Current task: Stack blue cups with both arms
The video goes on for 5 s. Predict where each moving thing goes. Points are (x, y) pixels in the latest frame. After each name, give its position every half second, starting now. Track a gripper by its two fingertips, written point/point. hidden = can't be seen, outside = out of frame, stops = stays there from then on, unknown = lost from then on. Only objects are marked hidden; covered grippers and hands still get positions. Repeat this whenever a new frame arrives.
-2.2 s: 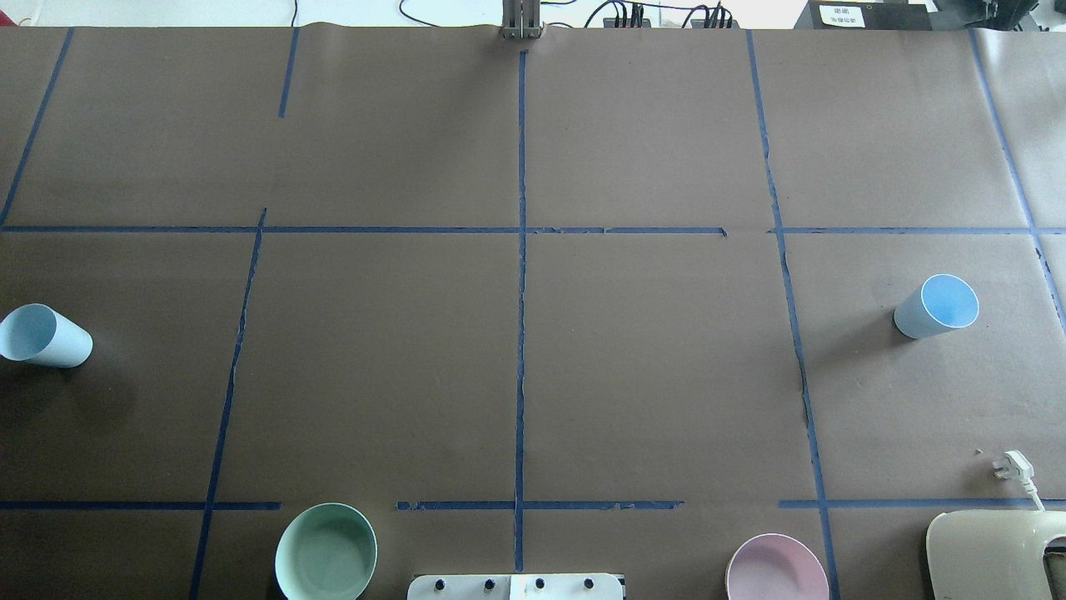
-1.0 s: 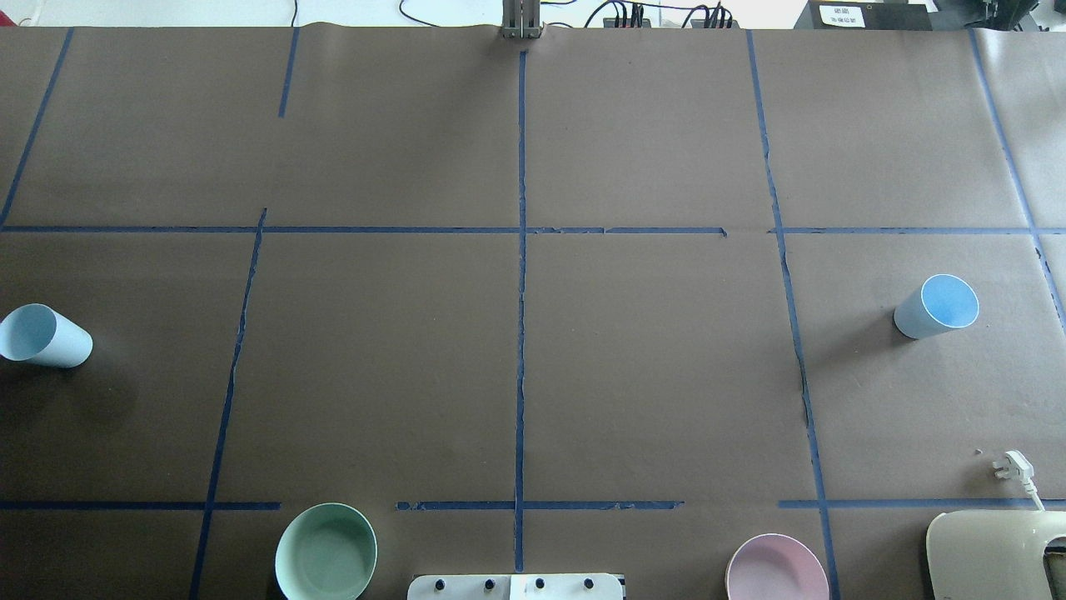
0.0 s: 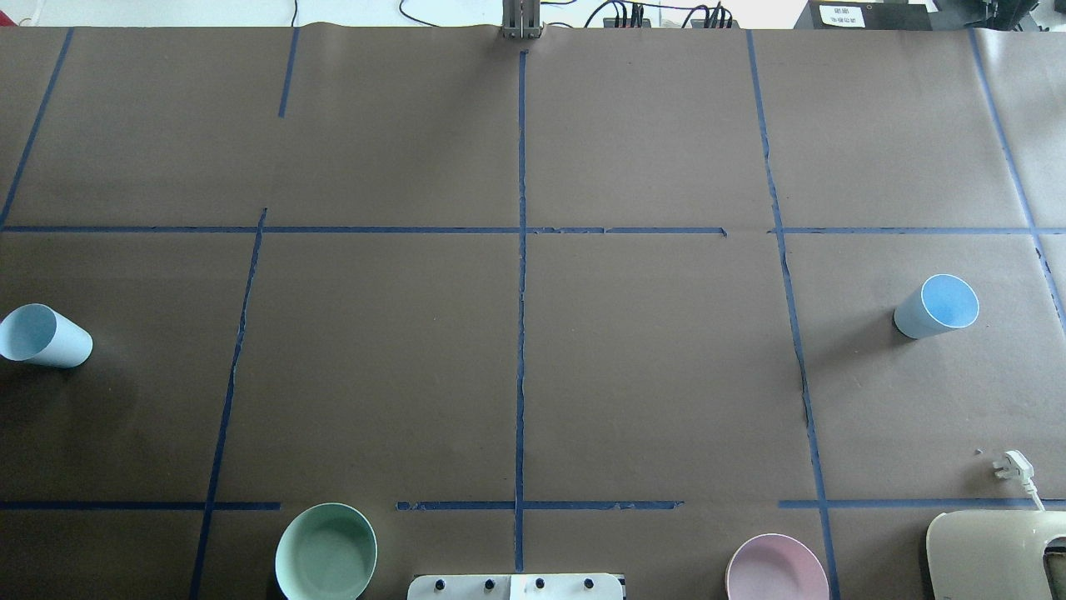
pale blue cup: (45, 337) (45, 337) (48, 335) (87, 312) (126, 289) (158, 270) (336, 278) (493, 311) (516, 325) stops
robot's left gripper: outside/(35, 316) outside/(48, 341) (11, 346)/(54, 351) (46, 359)/(51, 359) (85, 344)/(87, 344) (191, 283)/(193, 283) (377, 297)/(379, 297) (486, 328)/(488, 327) (496, 337)/(499, 336) (480, 340)/(518, 332) (386, 309)/(453, 302)

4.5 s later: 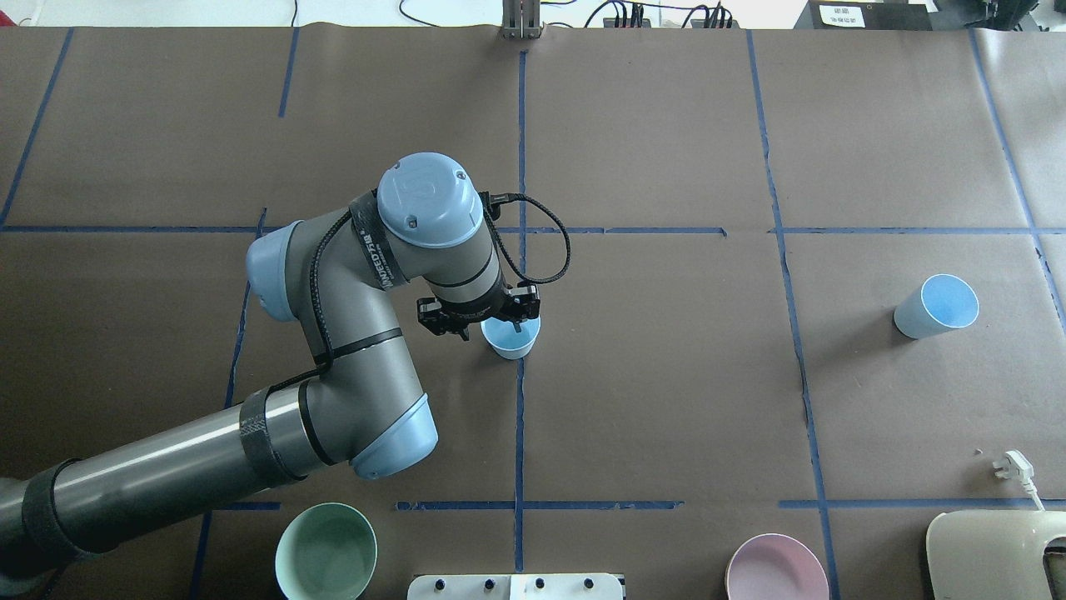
blue cup: (936, 307) (936, 307) (936, 307) (936, 307) (936, 307) (936, 307) (936, 307) (936, 307) (936, 307) (917, 290) (859, 254)
robot's left gripper: (476, 338)/(519, 329) (371, 307)/(439, 301) (110, 259)/(174, 276) outside outside outside stops
robot's right gripper: outside outside outside outside outside (1037, 273)/outside (981, 285)/(1039, 285) (957, 302)/(1015, 300) (943, 306)/(979, 303) (946, 299)/(948, 299) (880, 255)/(882, 255)

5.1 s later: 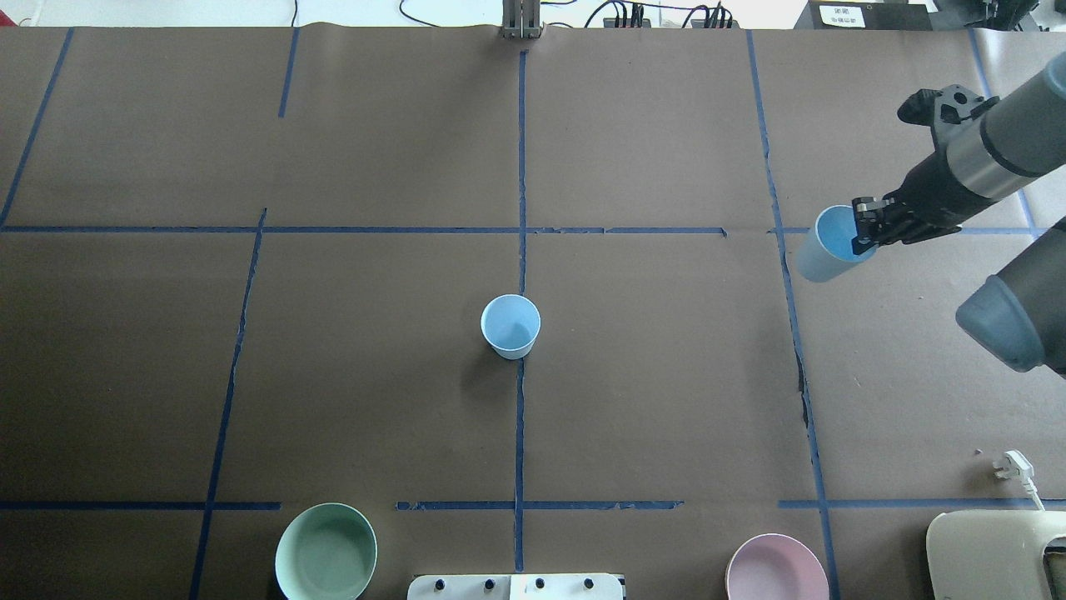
blue cup: (836, 243) (645, 257) (523, 289) (518, 303) (513, 316) stops
robot's right gripper: (853, 249)/(856, 249) (666, 264)/(669, 265) (552, 297)/(554, 298) (532, 316)/(535, 317) (524, 320)/(545, 327) (544, 270)/(611, 288) (737, 193)/(804, 196) (978, 200)/(1040, 187) outside outside outside

